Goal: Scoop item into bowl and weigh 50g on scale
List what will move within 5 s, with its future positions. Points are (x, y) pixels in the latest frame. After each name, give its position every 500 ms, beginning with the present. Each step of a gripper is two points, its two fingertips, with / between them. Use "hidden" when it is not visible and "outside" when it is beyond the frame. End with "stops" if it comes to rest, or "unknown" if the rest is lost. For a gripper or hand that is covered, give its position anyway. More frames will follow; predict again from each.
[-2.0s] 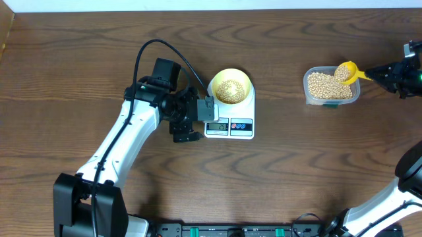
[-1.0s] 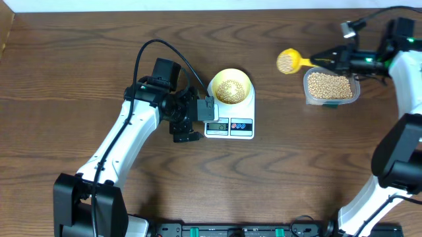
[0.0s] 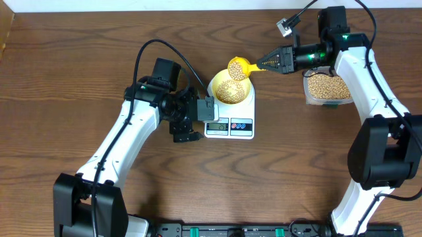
yellow scoop: (242, 68) (244, 70) (239, 72) (236, 70) (235, 66) (234, 68) (242, 64) (250, 61) (276, 67) (312, 78) (338, 85)
robot's right gripper: (258, 64)/(258, 64) (259, 65)/(259, 65) (247, 70)/(247, 70) (243, 70)/(243, 70) (244, 66)/(244, 66) (241, 68)/(241, 68) (241, 68)/(241, 68) (251, 61)/(251, 61) (308, 65)/(308, 65) (341, 75)/(341, 75) (335, 79)/(335, 79)

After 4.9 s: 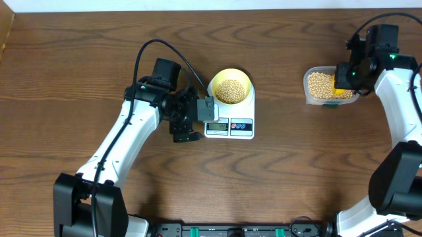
yellow scoop: (339, 86) (337, 85) (343, 83) (348, 78) (330, 71) (298, 64) (266, 56) (250, 58) (242, 60) stops
robot's right gripper: (340, 79)/(340, 79) (332, 78)/(332, 78) (353, 82)/(353, 82) (364, 78)/(364, 78) (360, 74)/(360, 74) (336, 64)/(336, 64) (281, 55)/(281, 55) (259, 60)/(259, 60) (256, 61)/(256, 61) stops

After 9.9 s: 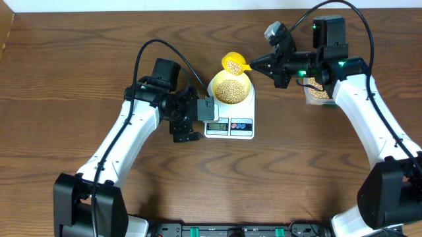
yellow scoop: (236, 64) (236, 64) (236, 62) (255, 57) (296, 60) (318, 65) (333, 69) (345, 73) hidden (299, 25) (263, 44)
robot's right gripper: (251, 65)/(251, 65) (251, 65)/(251, 65) (251, 64)/(251, 64) (269, 56)/(269, 56) (315, 61)/(315, 61) (335, 67)/(335, 67) (351, 65)/(351, 65) (365, 71)/(365, 71) (341, 76)/(341, 76) (328, 51)/(328, 51) (266, 44)/(266, 44)

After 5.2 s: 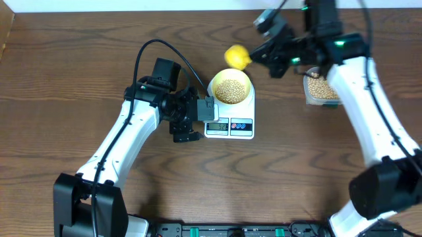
yellow scoop: (239, 57) (231, 75) (230, 82) (230, 86) (237, 80) (240, 74) (239, 77) (238, 80) (233, 80) (232, 84) (235, 77)
robot's right gripper: (247, 60)/(247, 60) (238, 74)/(238, 74) (239, 83)/(239, 83) (236, 88)/(236, 88) (246, 78)/(246, 78) (253, 71)/(253, 71) (251, 75)/(251, 75) (246, 78)/(246, 78) (241, 82)/(241, 82) (242, 83)/(242, 83) (250, 73)/(250, 73)

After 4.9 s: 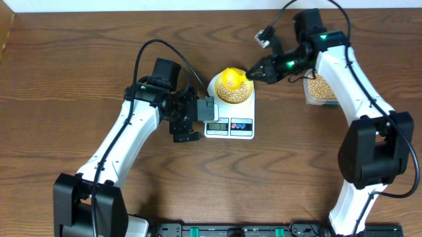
yellow scoop: (234, 78) (241, 72) (284, 61) (333, 63) (353, 61) hidden (249, 65) (241, 73) (234, 80) stops
robot's right gripper: (248, 75)/(248, 75) (257, 69)/(257, 69) (292, 57)/(292, 57) (349, 65)/(349, 65) (358, 65)/(358, 65) (329, 57)/(329, 57) (248, 70)/(248, 70) (240, 79)/(240, 79) (243, 85)/(243, 85) (238, 88)/(238, 88) (247, 80)/(247, 80)

